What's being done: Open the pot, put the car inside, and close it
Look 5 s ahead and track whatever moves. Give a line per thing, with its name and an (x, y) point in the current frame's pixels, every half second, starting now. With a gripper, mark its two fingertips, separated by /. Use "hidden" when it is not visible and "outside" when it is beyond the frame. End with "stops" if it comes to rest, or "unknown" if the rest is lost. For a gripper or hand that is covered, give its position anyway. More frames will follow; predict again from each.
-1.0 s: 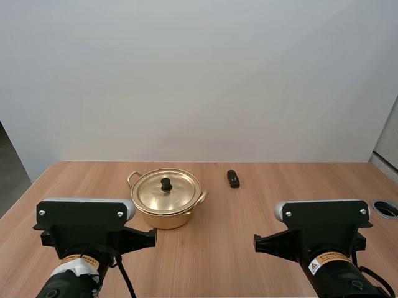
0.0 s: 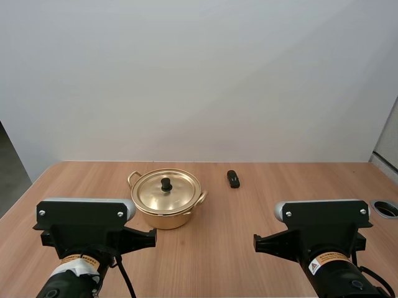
gold pot lid with black knob: (166, 191) (166, 191) (166, 191) (166, 191) (166, 191) (166, 191) (164, 180) (153, 129) (142, 77) (141, 68) (142, 69)
gold two-handled pot: (167, 201) (167, 201) (167, 201) (167, 201) (167, 201) (167, 201) (166, 200) (163, 199) (160, 198) stops
robot's left gripper: (117, 207)/(117, 207) (117, 207)/(117, 207) (86, 148)/(86, 148) (112, 155)/(112, 155) (145, 127)/(171, 141) (151, 152)/(175, 158) (159, 184)/(173, 187) (163, 108)/(173, 109) (133, 52)/(146, 52) stops
robot's right gripper: (292, 215)/(292, 215) (289, 215)/(289, 215) (317, 180)/(317, 180) (310, 160)/(310, 160) (280, 171)/(280, 171) (274, 165)/(274, 165) (275, 164)/(275, 164) (252, 146)/(252, 146) (221, 138)/(240, 133) (222, 170)/(239, 164) (222, 176)/(239, 170)

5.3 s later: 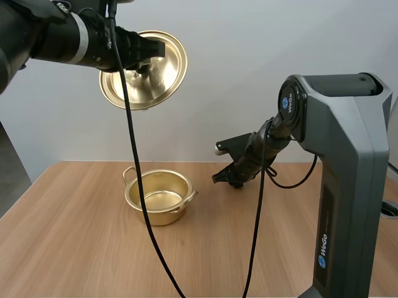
gold pot lid with black knob: (143, 70) (143, 67) (145, 65) (152, 119) (154, 186) (157, 188) stops
small black toy car: (235, 179) (200, 169) (172, 189) (163, 201) hidden hidden hidden hidden hidden hidden hidden
robot's left gripper: (133, 54)/(146, 54) (133, 51)/(146, 51) (135, 48)/(148, 48) (146, 94)/(157, 95) (153, 173)/(162, 175) (157, 176)/(169, 179) (126, 140)/(154, 144) (110, 161)/(143, 161) (139, 179)/(174, 178) (120, 200)/(157, 197) (123, 209)/(127, 209)
robot's right gripper: (230, 179)/(240, 176) (183, 147)/(194, 144) (162, 185)/(172, 179) (202, 167)/(202, 167) (260, 151)/(260, 151) (252, 149)/(252, 149) (255, 138)/(255, 138) (268, 102)/(268, 102) (306, 154)/(306, 154) (301, 205)/(301, 205) (273, 201)/(273, 201)

